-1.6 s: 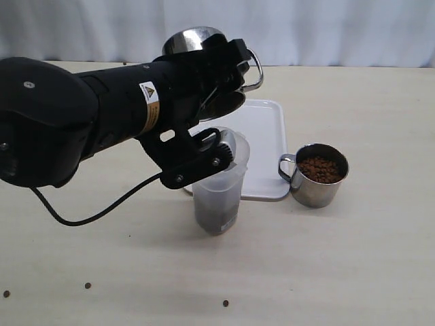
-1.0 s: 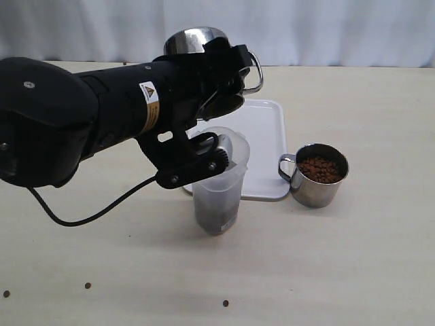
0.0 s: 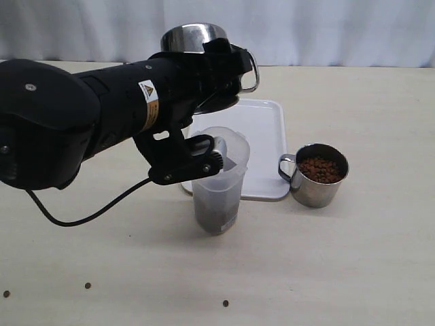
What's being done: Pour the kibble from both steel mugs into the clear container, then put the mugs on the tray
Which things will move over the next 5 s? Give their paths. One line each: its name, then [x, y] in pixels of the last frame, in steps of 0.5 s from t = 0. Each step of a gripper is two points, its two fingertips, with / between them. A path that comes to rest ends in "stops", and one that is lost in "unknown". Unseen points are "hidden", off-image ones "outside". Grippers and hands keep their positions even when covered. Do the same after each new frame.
steel mug: [200, 68] [201, 67] [209, 53] [186, 28] [130, 59] [130, 122] [140, 134] [147, 137] stops
robot's left gripper: [235, 63]/[192, 78] [234, 63]/[190, 74] [247, 40]/[216, 80] [224, 16]/[215, 69] [108, 47]/[135, 72] [141, 120]/[158, 139] [151, 123]/[166, 144] [157, 129]/[171, 150] [155, 129]/[172, 152] [145, 128]/[160, 151] [112, 117]/[122, 137]

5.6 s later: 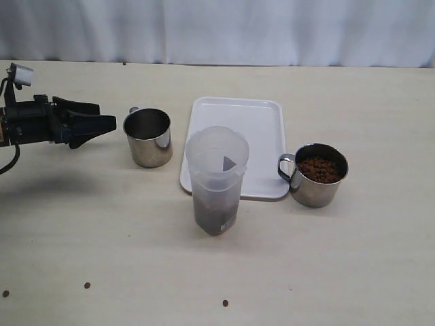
robot's left gripper: [105, 113]/[117, 123] [103, 113]/[106, 115] [17, 44]/[17, 44] outside outside outside outside outside outside outside outside

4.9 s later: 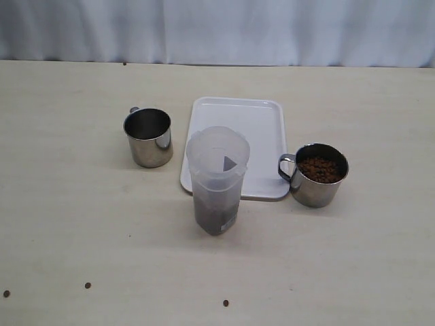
robot's right gripper: outside outside outside outside outside outside outside outside [380, 211]/[383, 211] [330, 226]/[351, 221] [319, 210]/[359, 202]

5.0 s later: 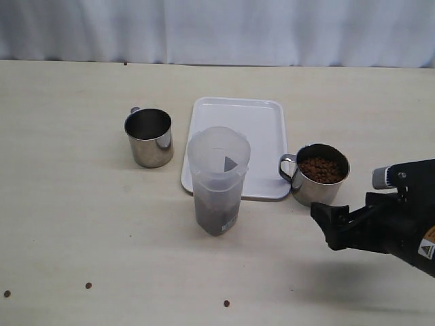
steel mug: [317, 175] [317, 175] [317, 175] [319, 174] [326, 171] [327, 171] [332, 168] [333, 168] [336, 166] [345, 124] [338, 99]
robot's right gripper: [319, 210]/[359, 202] [311, 200]/[349, 193] [299, 195]/[336, 187] [298, 180]/[335, 174] [308, 175]/[346, 172] [309, 182]/[347, 180] [309, 168]/[347, 168] [309, 167]/[346, 167] [312, 167]/[345, 167] [321, 136]/[358, 131] [296, 121]/[335, 104]

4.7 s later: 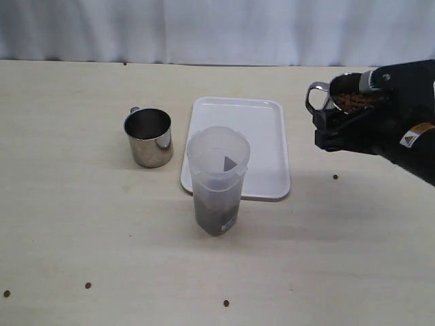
steel mug: [349, 105] [331, 95] [312, 84] [293, 76] [279, 71] [275, 65] [270, 60] [266, 63] [264, 65] [265, 65] [258, 70]
robot's right gripper: [322, 115]/[360, 107] [304, 121]/[344, 100] [295, 122]/[335, 96] [274, 94]/[311, 58] [273, 99]/[303, 58] [272, 91]/[299, 46] [268, 86]/[293, 39] [265, 93]/[285, 48] [260, 86]/[278, 39] [268, 87]/[285, 41] [260, 97]/[273, 51]

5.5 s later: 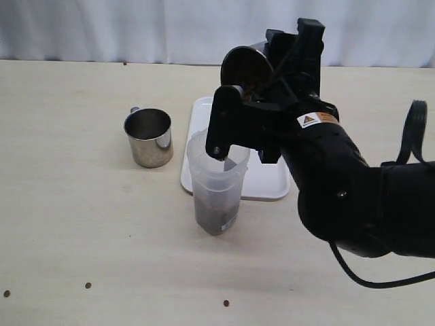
steel mug: [255, 69] [248, 68] [244, 69] [242, 72] [241, 70] [241, 68] [243, 71] [244, 80] [241, 81] [237, 81] [235, 81]
robot's right gripper: [260, 87]/[271, 41] [251, 83]/[259, 37] [250, 81]/[256, 35] [250, 85]/[255, 41] [248, 82]/[252, 37] [248, 81]/[252, 37] [252, 88]/[254, 45] [254, 88]/[255, 46] [249, 90]/[249, 47] [244, 88]/[243, 46] [244, 88]/[243, 46]

